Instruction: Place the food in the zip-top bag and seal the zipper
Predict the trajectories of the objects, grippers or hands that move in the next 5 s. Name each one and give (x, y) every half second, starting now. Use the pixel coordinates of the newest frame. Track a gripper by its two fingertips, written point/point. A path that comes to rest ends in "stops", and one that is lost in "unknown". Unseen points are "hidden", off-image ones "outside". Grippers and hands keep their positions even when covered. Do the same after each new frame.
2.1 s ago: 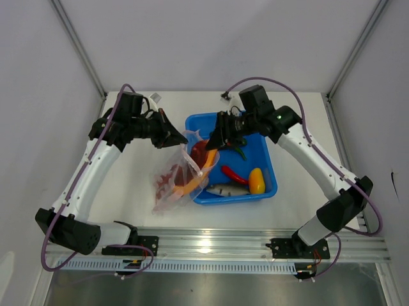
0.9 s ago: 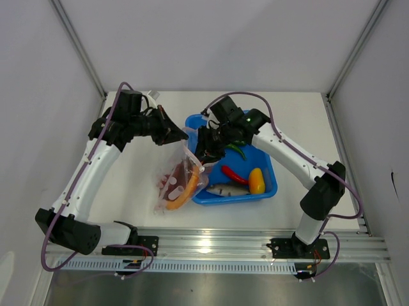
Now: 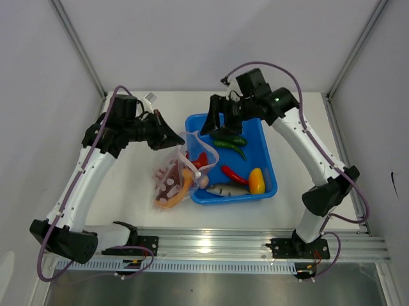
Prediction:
clear zip-top bag: (183, 171) (180, 173) (174, 177) (172, 179) (170, 181) (169, 182) (167, 182) (168, 182) (171, 181) (171, 181) (174, 174)
long orange sausage: (178, 193) (176, 194) (172, 199) (169, 201) (167, 203) (165, 205) (164, 205) (165, 204) (167, 203) (167, 203) (171, 200)
red toy lobster: (194, 164) (190, 164) (187, 169) (185, 171) (184, 173) (183, 175) (182, 176) (183, 175) (185, 173) (185, 173) (185, 167)
pale egg: (203, 182) (203, 182) (203, 182) (203, 182) (204, 182) (209, 170) (214, 150) (198, 153) (188, 180) (187, 183) (188, 179)
robot's left gripper: (184, 142)/(184, 142) (178, 144)/(178, 144) (175, 151)/(175, 151) (174, 152)/(174, 152) (174, 156)/(174, 156) stops
robot's right gripper: (202, 133)/(216, 136) (235, 122)/(250, 126) (209, 164)/(222, 165) (196, 174)/(209, 175) (197, 181)/(210, 182) (201, 181)/(210, 181) (211, 146)/(221, 147) (191, 154)/(201, 153) (189, 150)/(204, 149) (213, 166)/(224, 166) (206, 172)/(210, 172)

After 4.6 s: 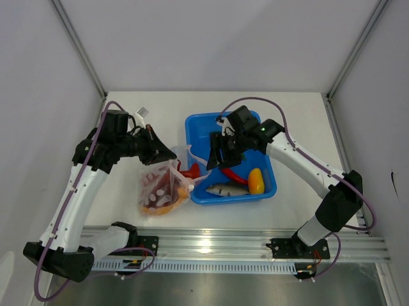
clear zip-top bag: (171, 181) (175, 172) (175, 164) (172, 159) (169, 165) (166, 174) stops
long orange sausage: (167, 203) (173, 199) (175, 190) (174, 184) (170, 192) (167, 199) stops
red toy lobster: (185, 173) (185, 165) (180, 161) (173, 160) (172, 163) (174, 166) stops
pale egg: (187, 183) (188, 177) (186, 176) (182, 176) (180, 178) (182, 177) stops
yellow-orange mango: (256, 181) (256, 181) (256, 181) (256, 181) (256, 181) (256, 181) (256, 181) (257, 181) (256, 182) (250, 175) (230, 142)
robot's left gripper: (176, 156)/(176, 156) (175, 156)/(175, 156) (163, 156)/(163, 156) (155, 156)/(155, 156) (148, 150)/(148, 150) (161, 153)/(161, 153) (164, 150)/(164, 150) stops
robot's right gripper: (208, 169)/(218, 168) (207, 170)/(207, 170) (185, 148)/(185, 148) (185, 148)/(185, 148) (186, 144)/(186, 144) (190, 141)/(204, 140) (244, 155)/(260, 154) (250, 169)/(264, 167) (247, 181)/(260, 177) (245, 175)/(257, 172) (227, 135)/(240, 136)

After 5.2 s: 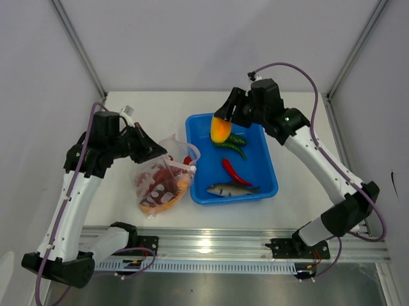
clear zip-top bag: (165, 176) (169, 176) (173, 176) (176, 175) (176, 174) (176, 173) (176, 174) (176, 175) (177, 176) (175, 176) (173, 177)
red toy lobster: (176, 166) (180, 166) (184, 166) (187, 167) (188, 168) (188, 168) (188, 168) (190, 169) (190, 169) (188, 170) (186, 171)
pale egg: (184, 178) (187, 178) (191, 177) (192, 177) (192, 177) (192, 177) (192, 178) (193, 180) (192, 181) (189, 183) (187, 185)
yellow-orange mango: (221, 127) (202, 127) (192, 135) (189, 141) (187, 149) (184, 156) (177, 162) (169, 170) (163, 174) (159, 175) (157, 176)
robot's left gripper: (166, 151)/(166, 151) (170, 151)/(170, 151) (172, 151)/(172, 151) (176, 148)/(176, 148) (177, 147)/(177, 147) (177, 147)/(177, 147) (177, 148)/(177, 148) (176, 149)/(176, 149) (176, 151)/(176, 151) (172, 155)/(172, 155) (171, 157)/(171, 157)
robot's right gripper: (216, 115)/(227, 119) (192, 113)/(202, 118) (188, 124)/(197, 129) (193, 126)/(202, 130) (188, 132)/(198, 136) (182, 147)/(192, 149) (172, 153)/(182, 155) (171, 152)/(188, 156) (193, 143)/(210, 145) (226, 136)/(243, 138) (223, 153)/(237, 151)

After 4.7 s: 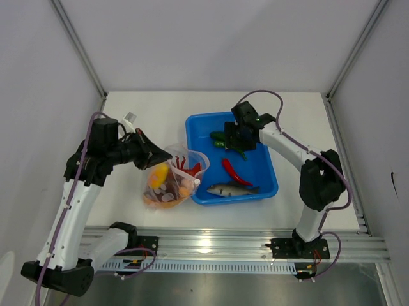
clear zip-top bag: (173, 177) (173, 177) (172, 178) (171, 178) (172, 178) (176, 177) (182, 178) (185, 182) (186, 183) (184, 181) (179, 183)
long orange sausage: (167, 201) (166, 202) (165, 202) (164, 203) (165, 203) (169, 202) (175, 204) (180, 208) (181, 209) (178, 208) (173, 209)
red toy lobster: (187, 170) (186, 171) (186, 171) (185, 172) (186, 172) (190, 172) (195, 173) (197, 172) (197, 172) (196, 174) (193, 175)
pale egg: (188, 184) (187, 185) (186, 185) (185, 186) (185, 186) (188, 184) (194, 186) (198, 186) (199, 186) (197, 189) (193, 190)
yellow-orange mango: (158, 176) (157, 176) (157, 177) (156, 177) (157, 177) (161, 177) (166, 179) (168, 183) (169, 184) (168, 183) (162, 184)
red chili pepper: (235, 173) (235, 172) (235, 170) (235, 168) (233, 125) (213, 131) (194, 149) (193, 159) (188, 167) (179, 173) (175, 176)
robot's left gripper: (171, 156)/(171, 156) (171, 157)/(171, 157) (171, 158)/(171, 158) (171, 158)/(171, 158) (174, 157)/(174, 157) (177, 155)/(177, 155) (179, 157)/(179, 157) (180, 157)/(180, 157) (180, 155)/(180, 155) (179, 158)/(179, 158) (177, 161)/(177, 161)
robot's right gripper: (227, 149)/(242, 150) (221, 158)/(234, 155) (222, 168)/(233, 165) (225, 159)/(230, 157) (235, 96)/(241, 96) (212, 114)/(212, 116) (191, 136)/(191, 135) (182, 147)/(182, 144) (185, 156)/(191, 150) (218, 116)/(232, 118) (233, 148)/(248, 149)

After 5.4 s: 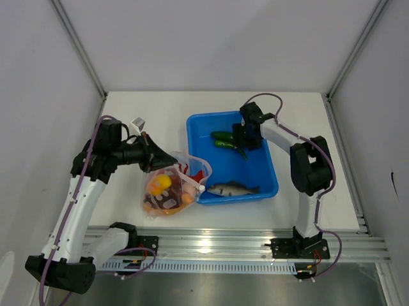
green chili pepper: (231, 148) (230, 147) (228, 144) (225, 151) (220, 163) (206, 164) (191, 171) (184, 168) (182, 166) (175, 169) (175, 170)
robot's right gripper: (236, 150)/(249, 150) (235, 156)/(241, 155) (236, 155)/(236, 155) (234, 153)/(234, 153) (235, 171)/(235, 171) (217, 176)/(218, 175) (206, 177)/(206, 177) (197, 171)/(197, 170) (197, 171)/(197, 171) (196, 177)/(212, 166) (211, 151)/(229, 146)

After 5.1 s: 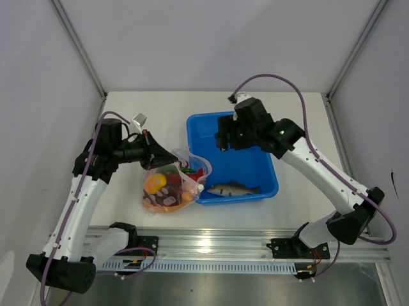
green chili pepper: (175, 170) (175, 170) (175, 170) (174, 170) (173, 170) (173, 170) (173, 170) (172, 170) (170, 170) (167, 171) (166, 171)
dark green cucumber: (234, 138) (234, 138) (233, 138) (232, 138) (228, 139) (220, 146) (222, 154) (210, 180) (191, 171) (178, 171) (171, 173)
robot's right gripper: (217, 145)/(235, 141) (227, 144)/(245, 138) (233, 147)/(248, 137) (234, 142)/(248, 133) (234, 143)/(242, 137) (221, 155)/(229, 150) (225, 165)/(233, 161) (221, 189)/(227, 184) (202, 176)/(209, 172) (185, 176)/(192, 173) (181, 173)/(194, 167)

